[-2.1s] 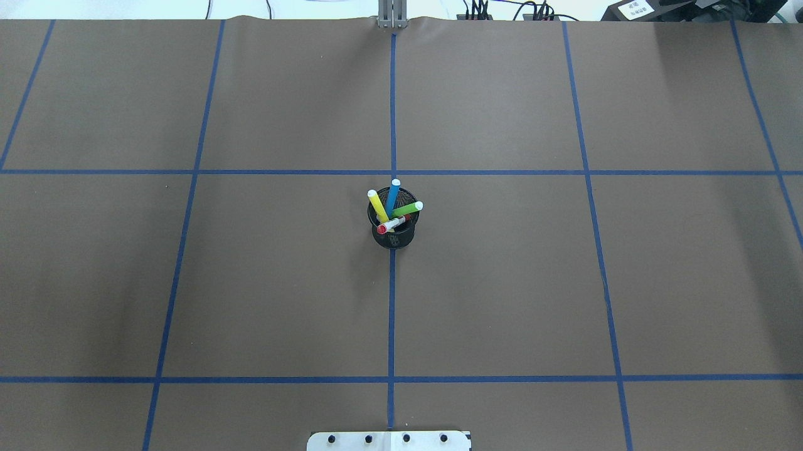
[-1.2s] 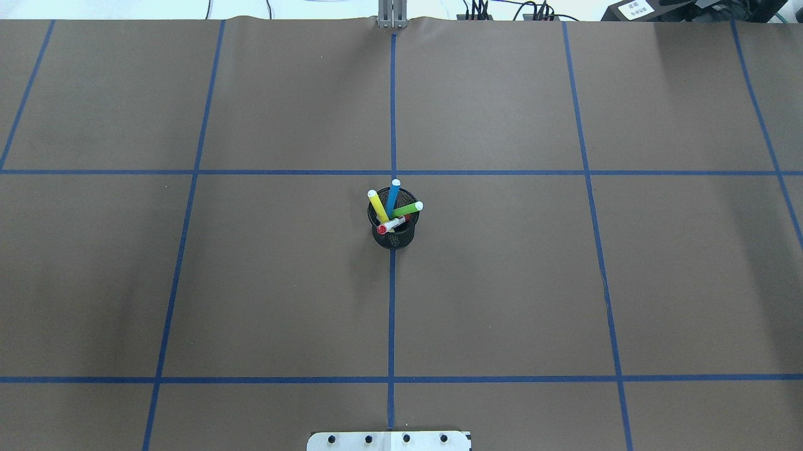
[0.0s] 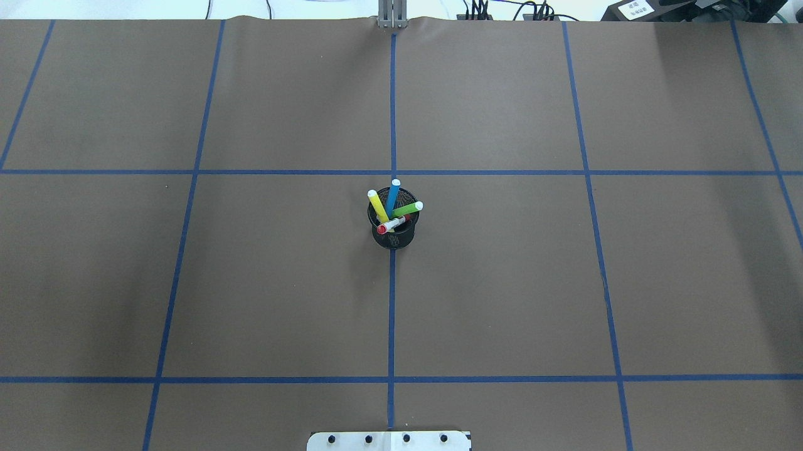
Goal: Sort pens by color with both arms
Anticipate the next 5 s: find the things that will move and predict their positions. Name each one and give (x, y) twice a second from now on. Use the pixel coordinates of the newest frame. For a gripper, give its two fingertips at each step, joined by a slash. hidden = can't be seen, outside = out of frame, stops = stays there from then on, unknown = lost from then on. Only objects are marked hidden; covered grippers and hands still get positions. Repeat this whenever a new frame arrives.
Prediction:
robot's right gripper: outside outside outside outside outside (786, 98)/outside (697, 111)/(748, 122) (603, 131)/(656, 144) (565, 141)/(618, 157) (503, 148)/(557, 161) (440, 124)/(493, 137)

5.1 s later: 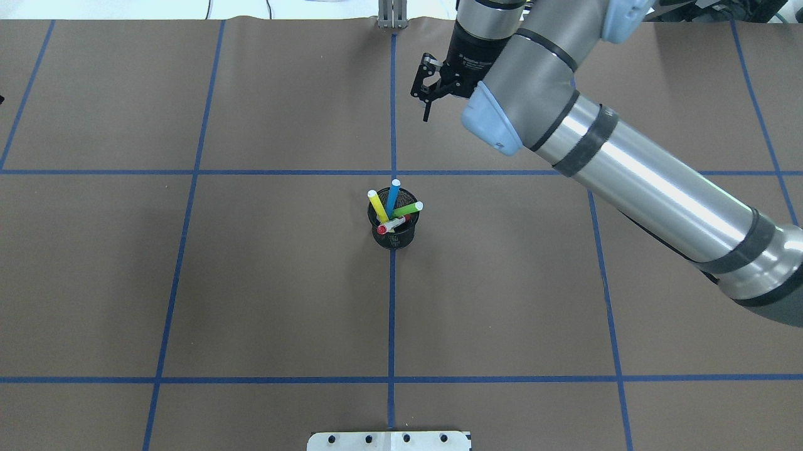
robot's right gripper: (430, 121)/(482, 134) (387, 131)/(439, 142) (382, 146)/(428, 155) (388, 156)/(421, 162) (385, 170)/(418, 175) (386, 175)/(418, 181) (382, 185)/(411, 190) (384, 190)/(407, 194) stops

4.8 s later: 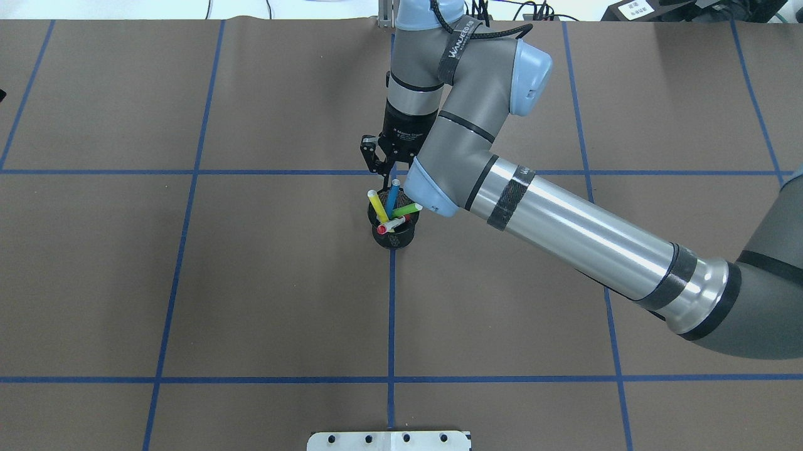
blue pen: (390, 207) (390, 201) (384, 172) (378, 140) hidden hidden hidden hidden hidden (434, 101) (434, 105)
robot's left gripper: outside outside outside outside outside/(1, 98) outside/(17, 105) outside/(32, 111) outside/(37, 114) outside/(39, 121) stops
robot's right gripper: (386, 189)/(406, 192) (389, 187)/(398, 189) (378, 158)/(388, 160) (378, 114)/(390, 115) (404, 53)/(415, 53) (427, 14)/(437, 14) (435, 33)/(444, 33) (439, 62)/(448, 62) (441, 77)/(450, 78) (434, 91)/(442, 91) (435, 94)/(443, 95)

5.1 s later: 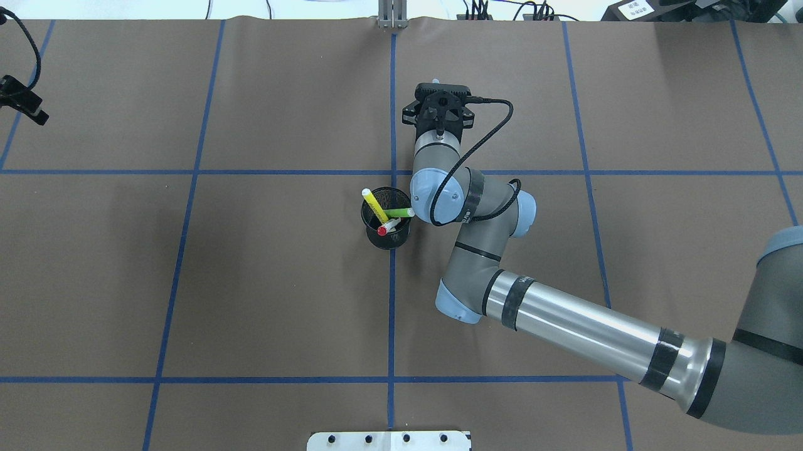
robot's left gripper: outside/(43, 120) (2, 107)/(45, 118) (55, 82)/(98, 88) (169, 100)/(213, 101) (272, 140)/(321, 139) (344, 167)/(396, 171) (365, 194)/(408, 200) (367, 212)/(405, 217) (369, 221)/(401, 225) (374, 230)/(402, 233) (373, 234)/(393, 236)
robot's right gripper: (434, 94)/(443, 95) (402, 86)/(437, 88) (403, 46)/(451, 52) (461, 13)/(510, 25) (504, 23)/(555, 36) (519, 41)/(569, 54) (520, 41)/(570, 55) (520, 40)/(570, 53) stops

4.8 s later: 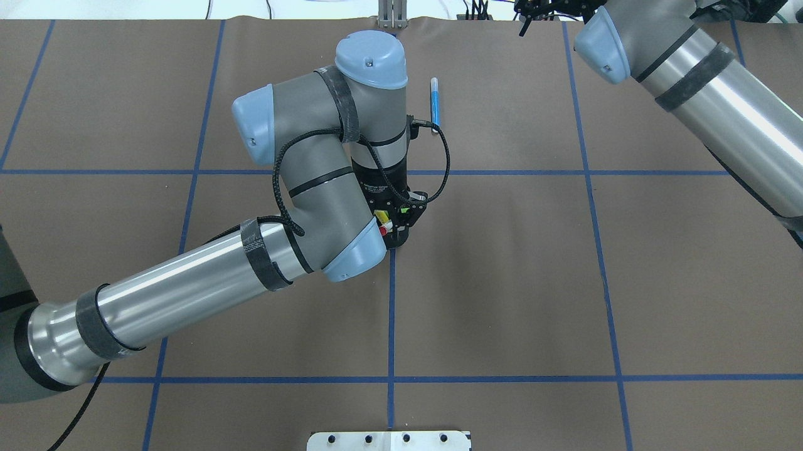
white pen with red cap: (390, 225) (387, 227) (381, 229) (363, 222) (347, 166) (362, 102) (376, 61) hidden (388, 84) (391, 93) (397, 101)
robot's left gripper: (374, 232)/(397, 235) (375, 235)/(388, 236) (376, 237)/(387, 237) (353, 235)/(364, 235) (338, 184)/(350, 184) (354, 119)/(364, 119) (374, 81)/(384, 80) (390, 89)/(398, 88) (388, 101)/(396, 100) (389, 110)/(397, 110) (392, 117)/(401, 117)
robot's right gripper: (523, 34)/(573, 48) (525, 38)/(574, 51) (526, 40)/(576, 53) (523, 38)/(573, 51) (519, 36)/(570, 49) (516, 33)/(567, 47) (515, 39)/(564, 51) (513, 43)/(561, 55) stops

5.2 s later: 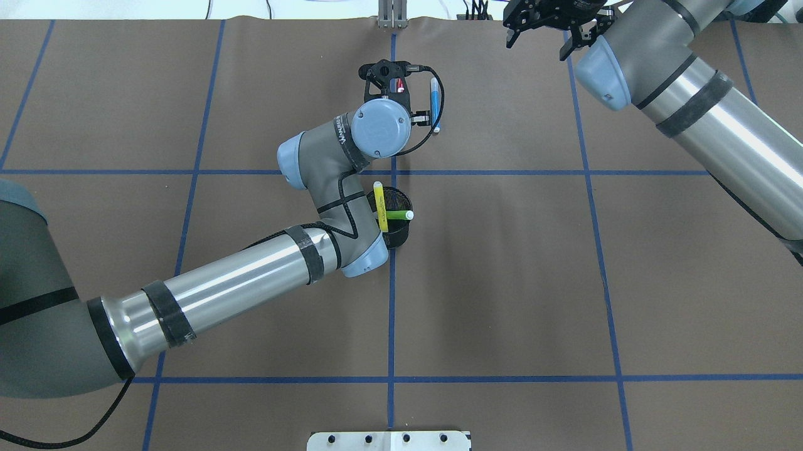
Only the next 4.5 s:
robot's left gripper: (387, 118)/(406, 116) (375, 107)/(417, 104) (351, 61)/(394, 57) (291, 27)/(334, 26) (230, 23)/(273, 24) (212, 12)/(255, 15) (211, 7)/(255, 9) (209, 10)/(252, 12) stops
robot's right gripper: (510, 45)/(559, 57) (507, 43)/(556, 55) (490, 52)/(539, 64) (446, 81)/(497, 96) (416, 116)/(468, 130) (394, 168)/(447, 175) (391, 219)/(442, 210) (394, 231)/(438, 219) (406, 232)/(435, 221) (400, 232)/(428, 221)

